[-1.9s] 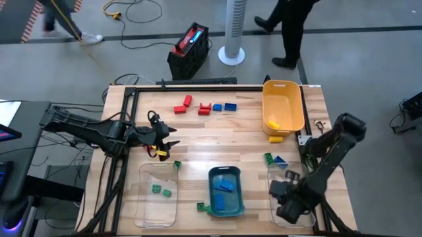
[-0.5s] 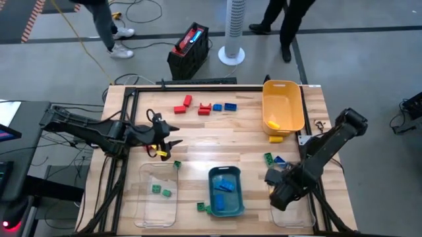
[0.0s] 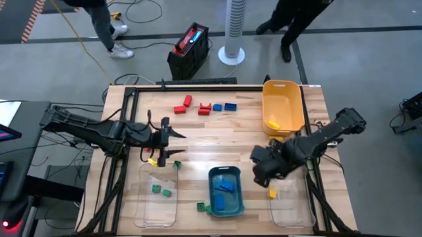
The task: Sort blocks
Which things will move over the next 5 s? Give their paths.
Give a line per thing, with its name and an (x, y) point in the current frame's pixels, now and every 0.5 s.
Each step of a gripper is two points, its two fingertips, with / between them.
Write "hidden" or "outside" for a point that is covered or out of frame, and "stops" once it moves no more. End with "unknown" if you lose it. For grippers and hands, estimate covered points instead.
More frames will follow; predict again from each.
long green block: hidden (269, 159) (269, 159) (269, 159) (269, 159) (269, 159) hidden hidden (217, 134) (210, 138) (208, 142)
robot's left gripper: (186, 137)/(186, 149) (182, 136)/(182, 147) (181, 136)/(181, 147) (182, 136)/(182, 147) (182, 136)/(181, 147) (182, 136)/(181, 148) (179, 136)/(178, 147) (179, 137)/(179, 149) (190, 138)/(189, 150) (197, 137)/(198, 150) (199, 136)/(200, 152)
robot's right gripper: (258, 170)/(262, 159) (251, 150)/(259, 143) (262, 152)/(271, 146) (264, 156)/(274, 151) (264, 157)/(273, 153) (264, 158)/(273, 154) (267, 157)/(271, 155) (251, 150)/(255, 147) (216, 138)/(218, 133) (207, 145)/(208, 138) (205, 147)/(206, 140)

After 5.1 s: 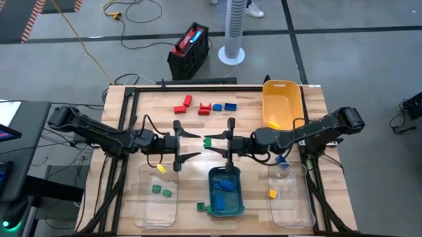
long green block: (207, 142) (207, 143) (208, 145) (200, 146) (163, 176) hidden hidden hidden (155, 188) stops
robot's left gripper: (201, 137)/(201, 152) (213, 136)/(214, 152) (213, 139)/(214, 146) (205, 142)/(206, 149) (161, 178)/(158, 185) (151, 189)/(150, 196) (153, 184)/(152, 193) (154, 172)/(151, 182) (157, 143)/(154, 151) (151, 135)/(147, 140) (153, 140)/(148, 145)
robot's right gripper: (205, 146)/(205, 139) (205, 150)/(206, 142) (205, 150)/(206, 142) (211, 157)/(211, 140) (215, 171)/(216, 156) (217, 171)/(219, 155) (217, 170)/(219, 155) (215, 170)/(218, 155) (213, 176)/(216, 161) stops

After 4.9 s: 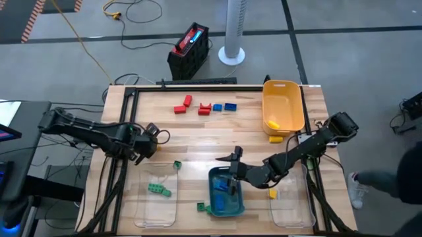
yellow block: (153, 143) (153, 143) (153, 143) (156, 142) (158, 138) (160, 135) (162, 131) (166, 129) (169, 127) (172, 123) (181, 122)
robot's left gripper: (153, 139)/(149, 144) (153, 137)/(148, 143) (153, 139)/(147, 146) (155, 135)/(150, 142) (159, 131)/(155, 138) (157, 128)/(154, 136) (157, 121)/(156, 129) (160, 123)/(165, 131) (161, 127)/(166, 136) (167, 123)/(169, 128) (182, 118)/(182, 124)
robot's right gripper: (213, 175)/(216, 160) (213, 176)/(216, 161) (213, 176)/(216, 161) (213, 176)/(216, 161) (213, 176)/(216, 161) (213, 176)/(215, 161) (213, 176)/(215, 161) (213, 176)/(215, 161) (213, 177)/(216, 162) (214, 176)/(217, 162) (211, 159)/(217, 147)

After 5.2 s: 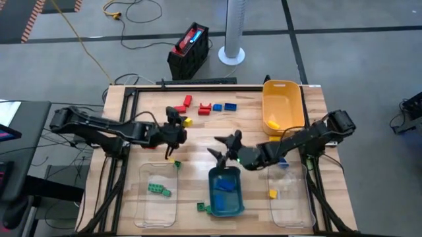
yellow block: (186, 122) (192, 123) (198, 125) (205, 127) (215, 135) (226, 143) (243, 157) (267, 180) hidden hidden (284, 196)
robot's left gripper: (187, 117)/(187, 122) (198, 120)/(198, 125) (203, 121)/(203, 126) (205, 124)/(206, 128) (205, 124)/(206, 129) (201, 121)/(203, 130) (193, 131)/(195, 140) (192, 132)/(193, 141) (192, 131)/(194, 141) (191, 134)/(193, 144) (192, 139)/(194, 150)
robot's right gripper: (208, 149)/(215, 139) (202, 136)/(209, 126) (199, 132)/(206, 121) (200, 130)/(207, 119) (202, 127)/(205, 123) (205, 129)/(207, 125) (244, 164)/(245, 159) (277, 192)/(279, 188) (283, 197)/(286, 193) (282, 200)/(288, 191) (289, 172)/(298, 166)

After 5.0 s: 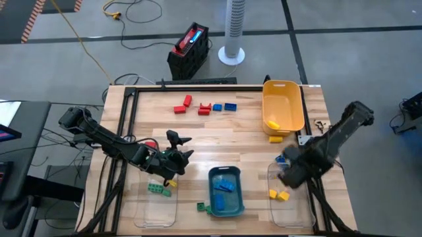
blue block: (282, 162) (282, 162) (282, 162) (282, 162) (282, 162) (282, 162) (271, 155) (247, 157) (222, 168) (220, 183) (222, 180)
robot's left gripper: (192, 139)/(194, 150) (188, 139)/(190, 150) (187, 141)/(188, 152) (187, 143)/(188, 154) (187, 144)/(187, 155) (187, 144)/(187, 155) (186, 144)/(186, 155) (186, 144)/(186, 155) (187, 148)/(186, 159) (189, 152)/(187, 163) (193, 166)/(190, 179)
robot's right gripper: (289, 172)/(298, 166) (276, 148)/(285, 143) (277, 156)/(286, 153) (275, 155)/(285, 153) (275, 158)/(284, 155) (279, 159)/(284, 158) (270, 154)/(274, 152) (234, 147)/(237, 144) (215, 175)/(217, 170) (219, 182)/(222, 174) (224, 175)/(228, 164)

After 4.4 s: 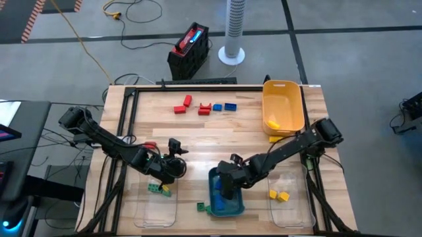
blue block: (220, 184) (222, 181) (224, 178) stops
robot's left gripper: (189, 152)/(187, 163) (191, 157)/(189, 170) (200, 180)/(199, 194) (199, 192)/(199, 206) (201, 202)/(202, 216) (200, 199)/(200, 212) (197, 197)/(196, 204) (190, 182)/(190, 189) (156, 181)/(157, 189) (154, 173)/(156, 180) (159, 168)/(160, 176)
robot's right gripper: (219, 182)/(222, 175) (220, 178)/(224, 167) (238, 163)/(243, 153) (248, 128)/(255, 119) (247, 128)/(255, 120) (247, 134)/(254, 125) stops

